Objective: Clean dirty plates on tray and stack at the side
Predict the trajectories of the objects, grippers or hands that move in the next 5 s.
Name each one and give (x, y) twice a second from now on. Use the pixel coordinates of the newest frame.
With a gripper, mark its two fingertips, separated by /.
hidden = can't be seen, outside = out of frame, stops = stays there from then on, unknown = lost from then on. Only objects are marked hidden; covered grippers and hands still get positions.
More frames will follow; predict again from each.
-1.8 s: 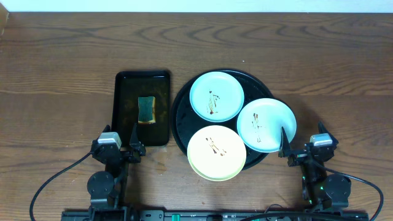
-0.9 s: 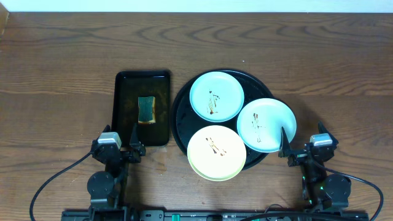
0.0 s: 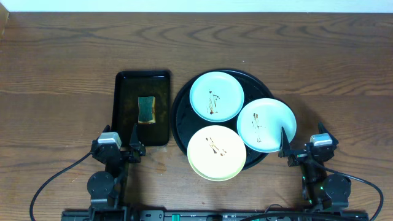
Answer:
robot's left gripper: (110, 127)/(135, 125) (110, 127)/(135, 125) (114, 135)/(138, 132) (115, 124)/(140, 120) (119, 124)/(148, 119) (121, 97)/(145, 93) (135, 108)/(156, 106) (137, 111)/(153, 110) (137, 109)/(153, 108) (138, 112)/(153, 111) (140, 110)/(153, 109)
robot's right gripper: (283, 128)/(317, 123) (283, 128)/(317, 123) (283, 131)/(316, 128) (284, 117)/(317, 116) (280, 113)/(312, 112) stops

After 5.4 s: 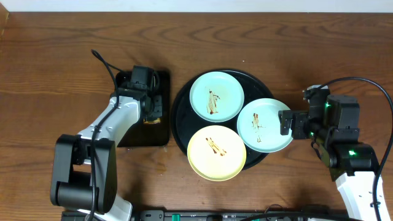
yellow and green sponge: (152, 110) (152, 111) (151, 111) (146, 100) (144, 98) (142, 90) (139, 82) (136, 77) (146, 92) (157, 111) (207, 108)
robot's left gripper: (145, 110)/(155, 109) (150, 110)/(151, 110) (147, 112)/(148, 112) (141, 99)/(142, 99) (140, 98)/(142, 98) (140, 92)/(141, 92) (132, 80)/(133, 80) (132, 79)/(133, 79) (138, 95)/(140, 95) (155, 111)/(156, 111) (194, 89)/(195, 90)
robot's right gripper: (280, 113)/(312, 112) (280, 113)/(312, 112) (282, 109)/(314, 108) (293, 117)/(325, 122) (285, 126)/(304, 130) (287, 127)/(295, 128) (291, 127)/(291, 127) stops

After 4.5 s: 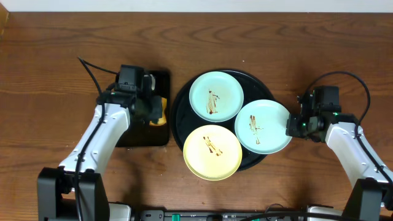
yellow and green sponge: (157, 111) (207, 108) (248, 112) (260, 128) (250, 121) (253, 126) (259, 134) (246, 113) (237, 98) (202, 87) (195, 90)
robot's left gripper: (155, 111)/(156, 111) (194, 89)/(195, 90) (244, 112)/(245, 113) (261, 130)/(262, 131) (246, 116)/(247, 116) (264, 144)/(265, 144) (257, 132)/(258, 133) (242, 110)/(243, 110) (238, 100)/(239, 100) (193, 85)/(194, 85) (190, 88)/(191, 88)
robot's right gripper: (291, 127)/(291, 127) (291, 127)/(291, 127) (291, 127)/(291, 127) (291, 127)/(291, 127) (291, 127)/(291, 127) (291, 128)/(291, 128) (291, 128)/(291, 128) (290, 128)/(291, 128) (286, 129)/(292, 130) (285, 135)/(285, 135) (293, 124)/(293, 124)

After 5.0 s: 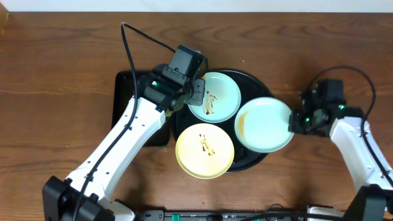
yellow and green sponge: (195, 90) (186, 95) (180, 96) (176, 95) (176, 95) (176, 95) (176, 95) (176, 95) (176, 95) (189, 95) (201, 95)
light blue plate: (264, 125) (277, 111) (278, 101) (271, 91) (273, 88) (306, 89) (332, 92) (325, 101) stops
light blue plate: (214, 97) (214, 97) (214, 97) (214, 97) (214, 97) (214, 97) (214, 97) (214, 97) (214, 97) (215, 102) (216, 108)
yellow plate: (205, 151) (205, 151) (205, 151) (205, 151) (205, 151) (205, 151) (205, 151) (205, 151) (205, 151) (208, 156) (211, 161)
robot's left gripper: (190, 88)/(191, 88) (186, 96)/(187, 96) (173, 92)/(174, 92) (172, 92)/(174, 92) (173, 92)/(174, 92) (172, 92)/(174, 92) (172, 92)/(174, 92) (172, 92)/(174, 92) (173, 91)/(174, 91) (175, 89)/(176, 89) (188, 86)/(190, 86)
robot's right gripper: (293, 124)/(293, 124) (316, 103)/(316, 103) (296, 90)/(296, 90) (288, 82)/(288, 82) (289, 80)/(289, 80) (346, 89)/(346, 89) (363, 104)/(363, 104) (348, 114)/(355, 119) (297, 79)/(309, 82) (237, 100)/(245, 99) (240, 107)/(242, 107)

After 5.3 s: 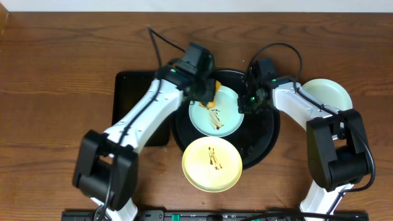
yellow and green sponge: (209, 95) (223, 115) (225, 122) (215, 112) (200, 100) (189, 90) (165, 93) stops
light blue plate: (217, 111) (217, 111) (217, 111) (217, 110) (217, 109) (221, 107) (243, 88) (251, 86) (260, 84) (270, 84) (311, 85)
yellow plate: (212, 164) (212, 164) (212, 164) (212, 163) (213, 162) (214, 160) (215, 156) stops
robot's left gripper: (208, 94)/(209, 94) (223, 113)/(224, 113) (225, 121)/(226, 121) (212, 108)/(213, 109) (197, 101)/(198, 101) (183, 88)/(184, 88) (161, 91)/(162, 91) stops
robot's right gripper: (241, 108)/(241, 108) (241, 108)/(241, 108) (241, 108)/(241, 108) (242, 109)/(242, 109) (243, 109)/(243, 109) (248, 104)/(248, 104) (270, 81)/(270, 81) (276, 73)/(276, 73) (274, 71)/(274, 71) (297, 74)/(297, 74) (354, 87)/(354, 87)

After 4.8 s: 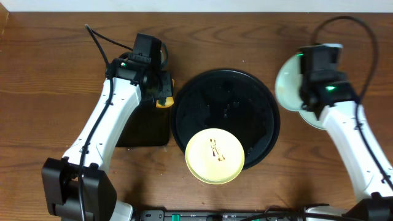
yellow and green sponge: (165, 93) (165, 93) (165, 93) (165, 94) (165, 94) (165, 94) (165, 95) (166, 95) (178, 104) (192, 114) (201, 120)
light blue plate: (298, 82) (330, 90) (325, 104) stops
yellow plate: (215, 156) (215, 156) (215, 156) (215, 156) (215, 156) (215, 154) (216, 144) (217, 134) stops
robot's left gripper: (161, 92)/(162, 92) (161, 92)/(162, 92) (161, 92)/(162, 92) (161, 92)/(162, 92) (161, 92)/(162, 92) (161, 92)/(162, 92) (161, 93)/(162, 93) (161, 93)/(163, 93) (180, 105)/(182, 105) (198, 118)/(199, 118) (202, 120)/(203, 120)
robot's right gripper: (333, 80)/(333, 80) (364, 94)/(365, 94) (322, 86)/(338, 92) (269, 116)/(284, 120) (244, 152)/(254, 152) (240, 146)/(242, 146) (241, 149)/(245, 149) (243, 137)/(245, 137) (243, 132)/(246, 132) (243, 135)/(245, 135) (244, 135)/(244, 135)

